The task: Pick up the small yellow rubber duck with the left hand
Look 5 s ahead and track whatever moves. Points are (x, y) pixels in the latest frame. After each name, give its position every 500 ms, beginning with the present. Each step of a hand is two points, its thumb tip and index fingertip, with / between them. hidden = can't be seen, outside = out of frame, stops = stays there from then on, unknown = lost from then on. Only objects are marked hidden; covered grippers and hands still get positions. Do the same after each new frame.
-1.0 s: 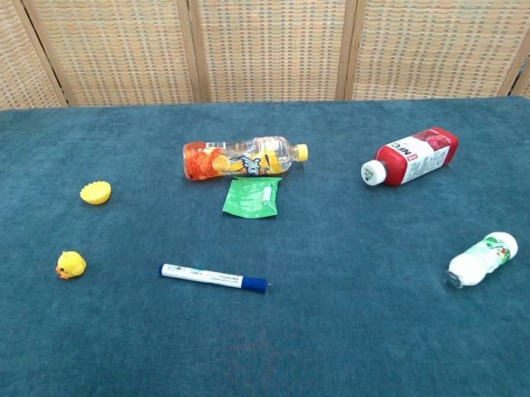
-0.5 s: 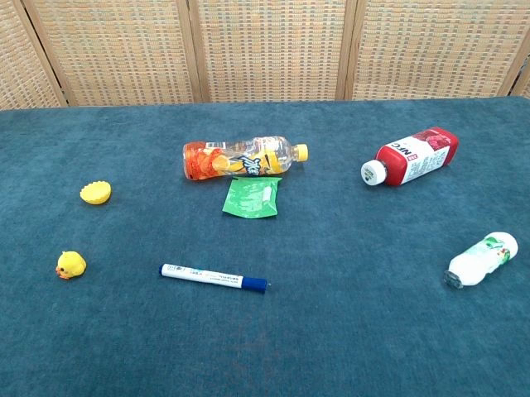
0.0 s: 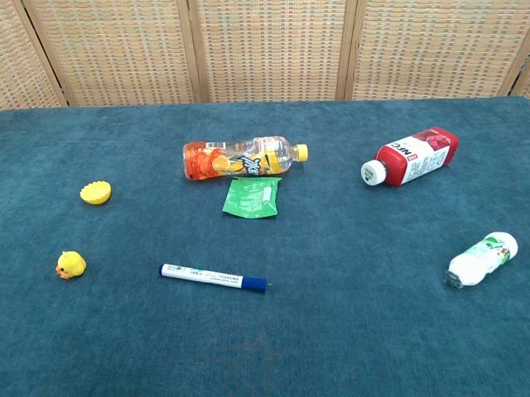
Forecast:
small yellow rubber duck: (71, 265) (71, 265) (71, 265) (71, 265) (71, 265) (71, 265) (68, 265) (61, 267) (66, 232) (71, 190) (92, 179)
five-fingered robot hand: outside outside (0, 227)/(7, 175) (8, 266)/(52, 215) (41, 268)/(72, 232) (46, 275)/(77, 241) (49, 276)/(75, 245) (53, 279)/(70, 254) (60, 243)/(74, 219) (67, 199)/(77, 179) (88, 187)/(96, 170)

